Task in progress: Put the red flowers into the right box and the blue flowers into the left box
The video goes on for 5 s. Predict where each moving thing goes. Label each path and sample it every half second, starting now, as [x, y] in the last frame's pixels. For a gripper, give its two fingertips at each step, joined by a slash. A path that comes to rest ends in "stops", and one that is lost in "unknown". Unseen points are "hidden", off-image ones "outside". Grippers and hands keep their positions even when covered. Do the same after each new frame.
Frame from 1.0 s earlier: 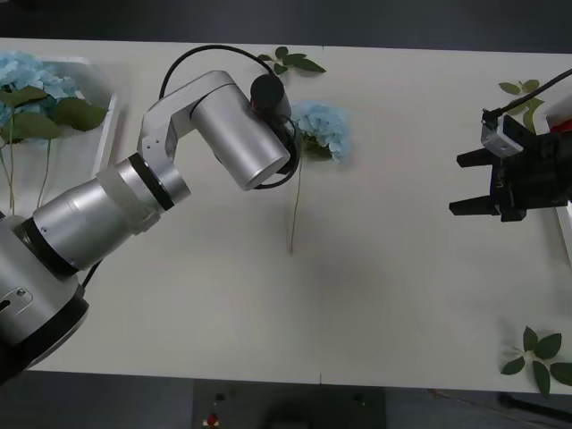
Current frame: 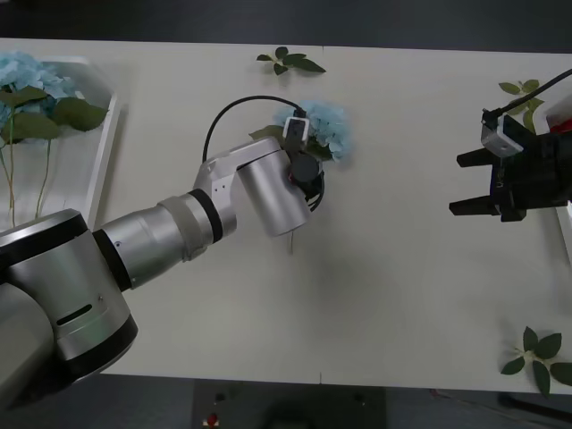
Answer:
blue hydrangea flower: [307, 145] [305, 145] [304, 144] [308, 133] [248, 101] [134, 60] [30, 24] hidden [21, 93] [27, 102] [33, 109]
robot's left gripper: [318, 177]/[278, 170] [298, 177]/[288, 174] [293, 176]/[293, 176] [297, 167]/[297, 166] [244, 140]/[244, 140] [103, 107]/[102, 107] outside outside outside outside [13, 141]/outside

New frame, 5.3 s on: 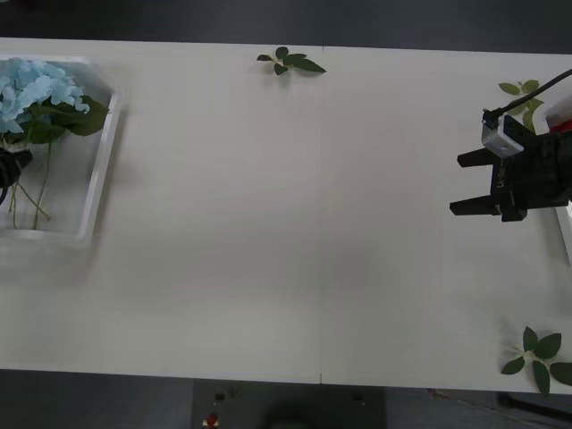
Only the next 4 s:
robot's left gripper: [26, 154]/outside outside outside [81, 181]/[58, 156] [154, 230]/[157, 165] [186, 248]/[194, 185] [188, 251]/[195, 188] [184, 243]/[190, 178] [161, 252]/[177, 187]

